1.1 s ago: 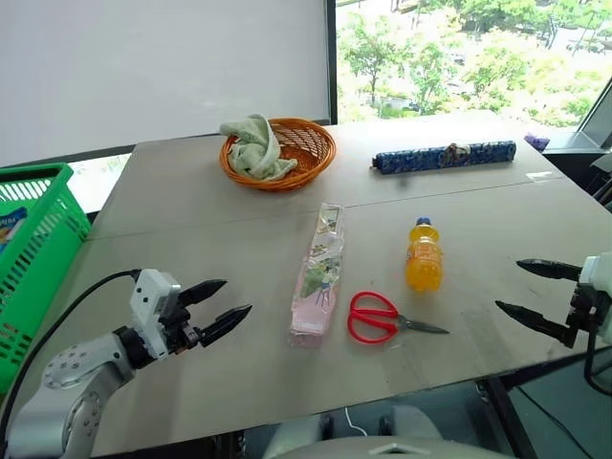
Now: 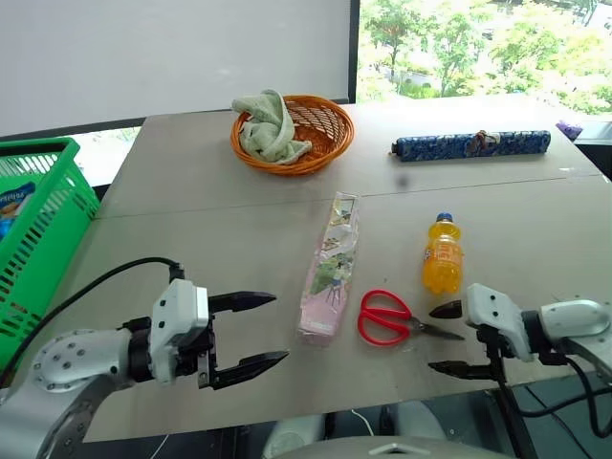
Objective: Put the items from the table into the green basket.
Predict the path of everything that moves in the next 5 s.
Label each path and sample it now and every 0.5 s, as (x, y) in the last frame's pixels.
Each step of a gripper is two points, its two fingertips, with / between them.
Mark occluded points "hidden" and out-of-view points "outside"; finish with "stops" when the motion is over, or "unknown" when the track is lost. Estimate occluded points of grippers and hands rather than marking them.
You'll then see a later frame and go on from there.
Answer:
red-handled scissors: (400, 320) (403, 317) (411, 315) (407, 314) (405, 313) (399, 320) (428, 227) (515, 196) (500, 228) (492, 227) (480, 226)
orange soda bottle: (443, 255) (444, 256) (430, 251) (425, 251) (423, 251) (426, 253) (443, 253) (449, 255) (452, 255) (445, 254) (437, 253)
long pink plastic package: (331, 270) (332, 270) (320, 271) (316, 271) (315, 272) (319, 273) (320, 272) (321, 271) (324, 271) (319, 273) (313, 275)
left gripper: (276, 297)/(289, 353) (286, 301)/(298, 356) (299, 285)/(311, 335) (298, 287)/(310, 336) (294, 296)/(306, 345) (288, 301)/(303, 349) (290, 286)/(305, 335) (291, 272)/(309, 317) (297, 265)/(317, 311) (304, 257)/(322, 302) (305, 242)/(326, 284)
right gripper: (429, 314)/(428, 364) (428, 324)/(429, 331) (455, 291)/(454, 295) (458, 273)/(451, 291) (435, 302)/(420, 341) (417, 328)/(415, 336) (443, 245)/(441, 251) (521, 206)/(512, 211) (508, 234)/(487, 239) (503, 230)/(466, 238) (461, 250)/(428, 259)

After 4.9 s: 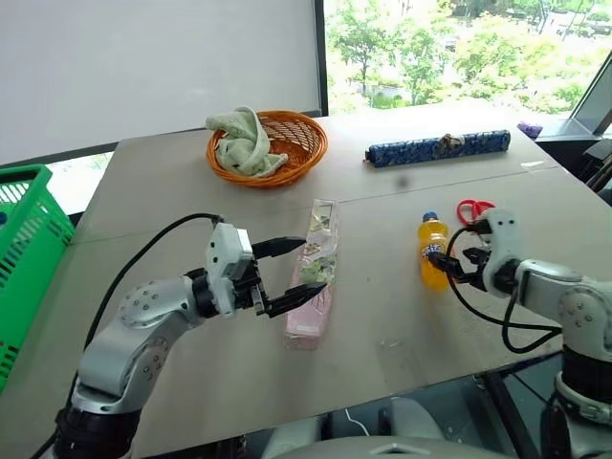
red-handled scissors: (480, 226) (481, 227) (484, 230) (482, 229) hidden (511, 251) hidden (485, 234) (482, 230) hidden (500, 245)
orange soda bottle: (436, 253) (442, 250) (334, 217) (314, 221) (107, 137) hidden hidden hidden hidden hidden hidden
long pink plastic package: (313, 275) (313, 275) (316, 274) (314, 274) (323, 273) (335, 273) (335, 273) (318, 274) (318, 275) (256, 228) (8, 167)
left gripper: (306, 241)/(326, 284) (303, 245)/(328, 283) (323, 216)/(337, 221) (311, 202)/(323, 206) (115, 129)/(133, 124) outside (151, 161)/(194, 158) (311, 254)/(318, 258) (320, 278)/(327, 284) (251, 240)/(262, 240) (19, 161)/(33, 171)
right gripper: (462, 250)/(428, 256) (459, 250)/(427, 269) (357, 216)/(329, 255) (334, 212)/(313, 257) (287, 164)/(277, 226) (265, 140)/(251, 203) (297, 155)/(282, 211) (412, 239)/(402, 288) (419, 239)/(406, 288) (403, 226)/(392, 275) (295, 87)/(277, 160)

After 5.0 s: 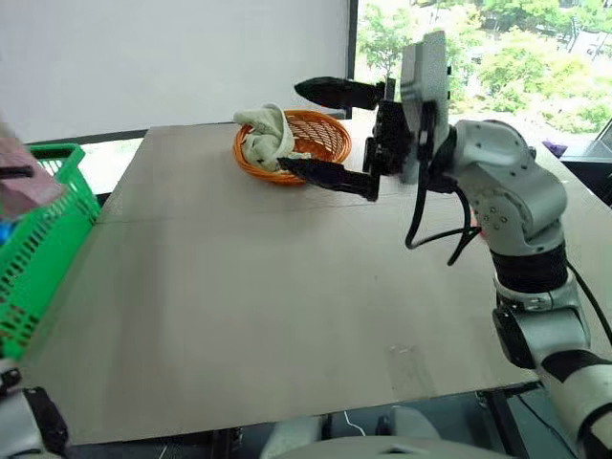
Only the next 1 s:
left gripper: (19, 161)/(33, 171) outside (188, 175)/(224, 186)
right gripper: (295, 87)/(277, 160) (307, 97)/(288, 164) (396, 172)/(378, 217)

